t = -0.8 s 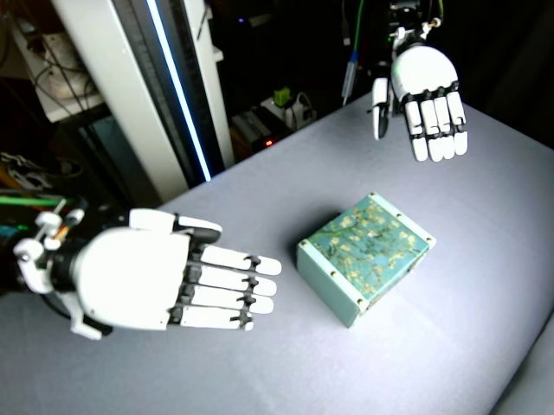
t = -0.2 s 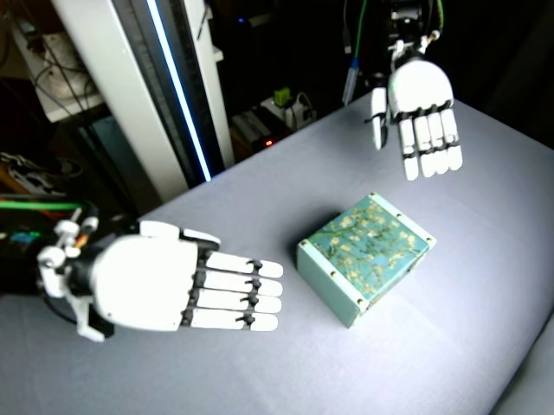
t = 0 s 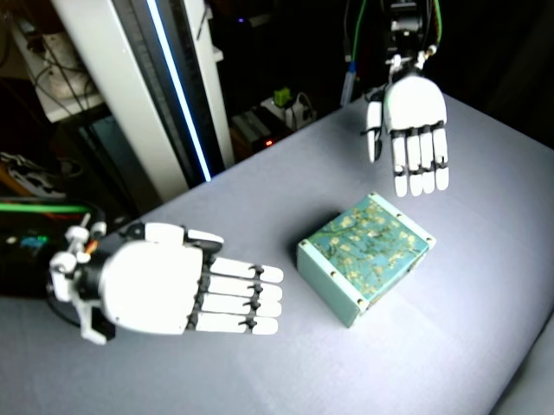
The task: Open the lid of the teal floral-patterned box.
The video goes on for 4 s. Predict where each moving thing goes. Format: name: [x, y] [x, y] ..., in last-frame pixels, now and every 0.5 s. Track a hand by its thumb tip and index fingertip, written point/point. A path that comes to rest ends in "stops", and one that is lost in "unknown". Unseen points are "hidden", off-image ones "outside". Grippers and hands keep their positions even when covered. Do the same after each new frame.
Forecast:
teal floral-patterned box: [364, 257] [364, 257] [364, 257] [364, 257] [364, 257] [372, 258] [382, 260] [387, 270] [393, 277]
left robot hand: [222, 242]/[281, 275] [235, 239]/[294, 271] [243, 238]/[301, 269] [249, 236]/[306, 267] [251, 233]/[309, 266] [262, 227]/[324, 267] [275, 224]/[344, 274] [291, 245]/[364, 307] [296, 273]/[371, 347]
right robot hand: [373, 161]/[402, 195] [371, 170]/[401, 206] [368, 174]/[396, 210] [364, 177]/[392, 214] [362, 178]/[392, 213] [370, 178]/[410, 211] [379, 179]/[434, 210] [389, 182]/[459, 211] [428, 169]/[502, 191]

